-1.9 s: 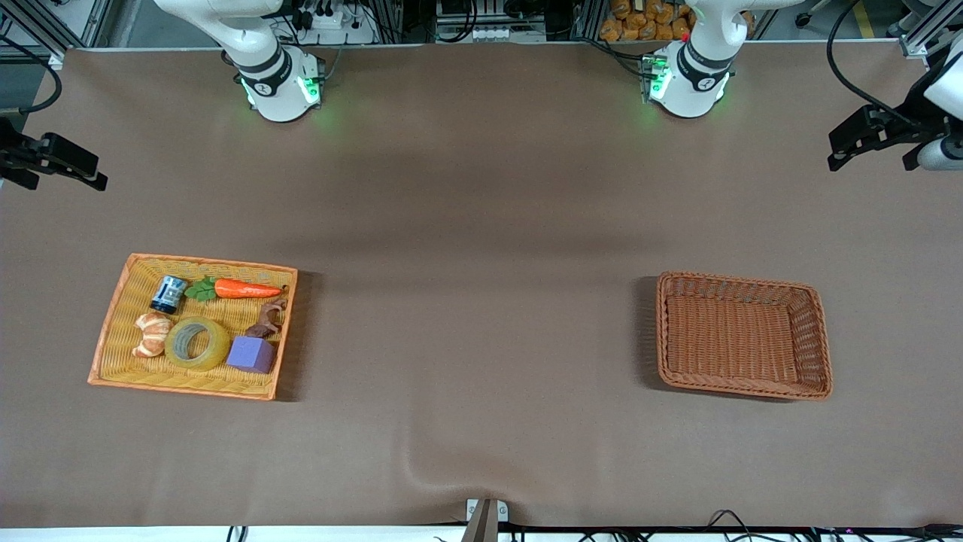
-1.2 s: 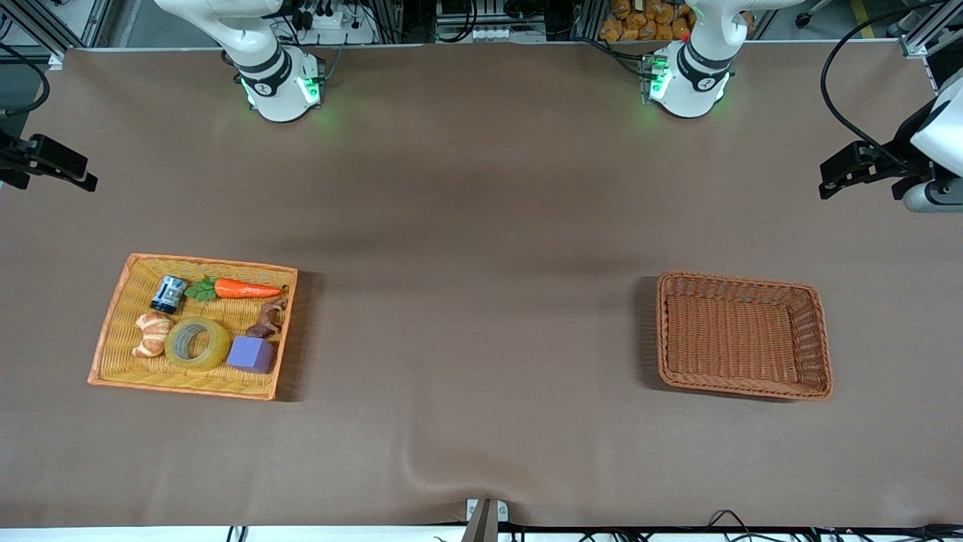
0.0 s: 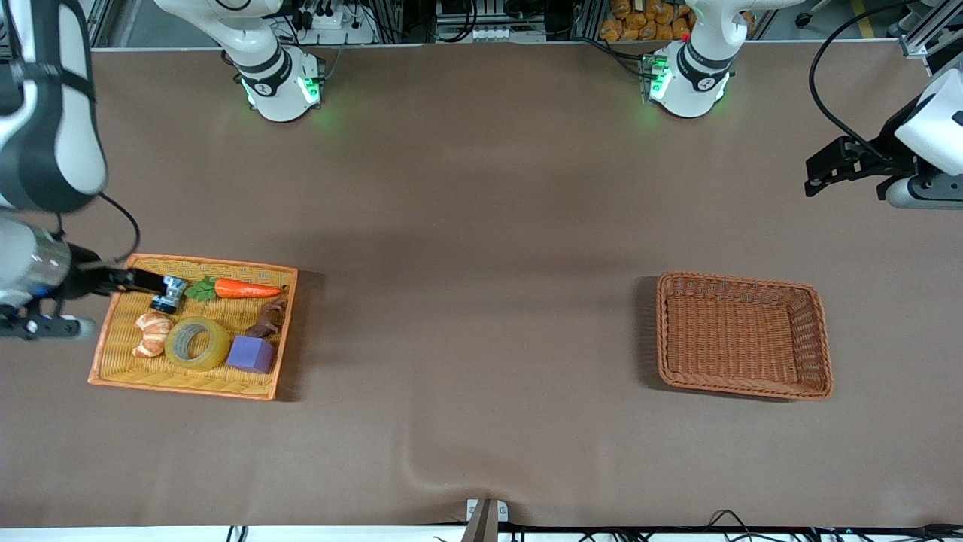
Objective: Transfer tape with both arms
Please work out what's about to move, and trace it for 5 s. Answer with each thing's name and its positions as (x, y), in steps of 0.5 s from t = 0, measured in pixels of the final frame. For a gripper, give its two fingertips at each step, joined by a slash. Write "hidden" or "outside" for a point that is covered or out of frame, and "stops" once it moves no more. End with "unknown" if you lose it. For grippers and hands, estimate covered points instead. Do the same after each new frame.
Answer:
yellow tape roll: (197, 343) (197, 343) (197, 343) (197, 343) (198, 343) (199, 343) (192, 345) (253, 332) (349, 303) (392, 289) (431, 291)
robot's left gripper: (810, 191)/(877, 194) (827, 188)/(896, 192) (832, 170)/(902, 178) (838, 170)/(908, 177) (848, 171)/(919, 177) (838, 175)/(908, 181) (838, 175)/(907, 181) (835, 175)/(904, 182) (832, 177)/(900, 184) stops
robot's right gripper: (109, 288)/(161, 288) (133, 323)/(181, 321) (131, 351)/(176, 344) (148, 348)/(189, 340) (165, 345)/(192, 340) (171, 349)/(181, 347) (156, 354)/(166, 350) (217, 341)/(228, 338) (324, 310)/(334, 308) (362, 293)/(371, 291) (404, 295)/(413, 293)

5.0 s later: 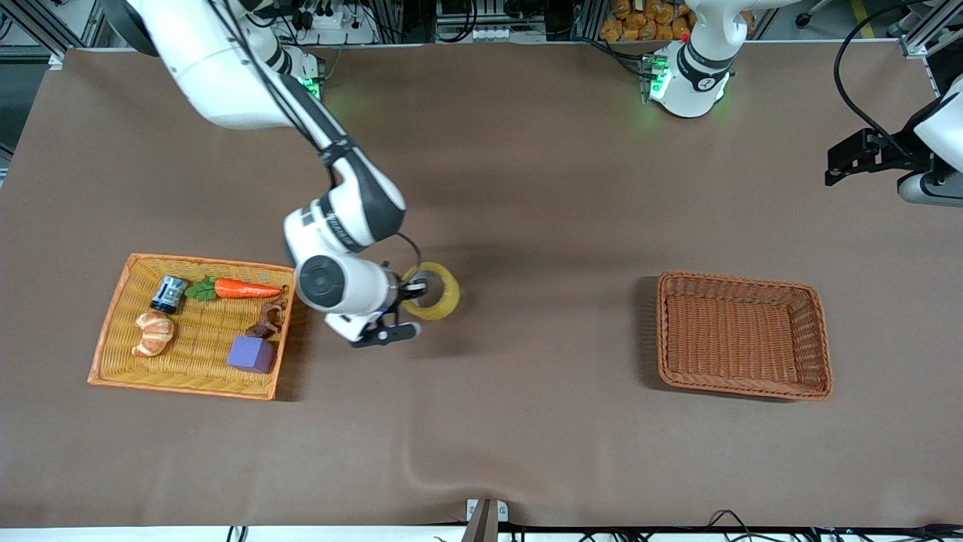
yellow tape roll: (430, 291) (453, 298) (449, 300) (448, 301) (448, 301) (448, 301) (448, 301) (448, 301) (448, 301) (448, 302) (452, 314)
robot's left gripper: (830, 181)/(897, 187) (829, 181)/(896, 188) (828, 182)/(895, 188) (793, 192)/(858, 199) (684, 225)/(743, 229) (549, 258)/(598, 258) (461, 266)/(504, 264) (453, 282)/(494, 281) (445, 293)/(482, 294) (452, 301)/(476, 304) (463, 314)/(473, 315)
robot's right gripper: (403, 295)/(413, 293) (427, 304)/(439, 301) (375, 311)/(417, 301) (238, 302)/(290, 292) (113, 265)/(173, 258) (57, 221)/(119, 216) (71, 206)/(131, 205) (73, 209)/(133, 208) (64, 207)/(124, 207) stops

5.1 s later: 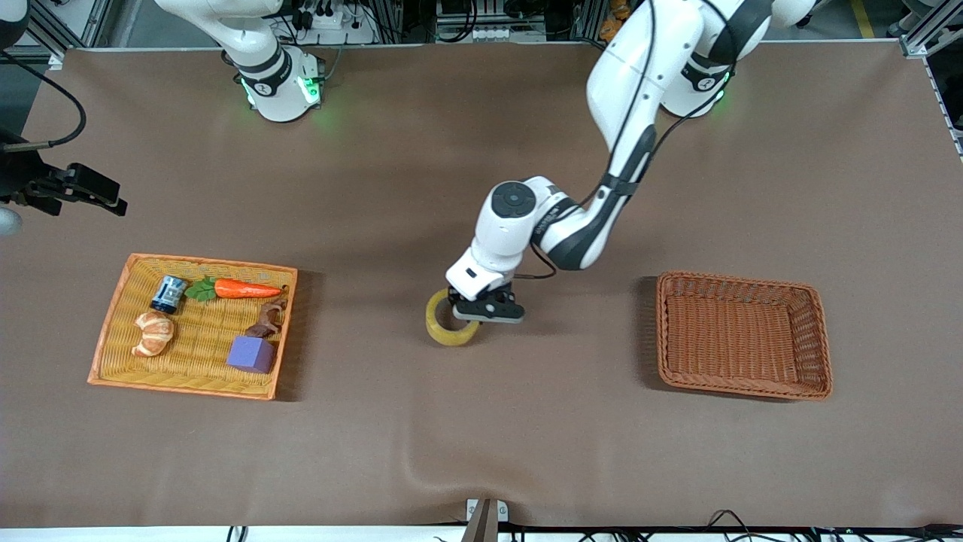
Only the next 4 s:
yellow tape roll: (453, 316) (560, 330) (638, 335) (680, 331) (722, 327) (737, 325) stops
robot's left gripper: (467, 319)/(477, 320) (562, 332)/(574, 332) (701, 347)/(713, 349) (746, 334)/(758, 339) (723, 323)/(767, 338) (737, 260)/(799, 269) (783, 225)/(850, 230) (804, 188)/(871, 188) (811, 184)/(879, 183)

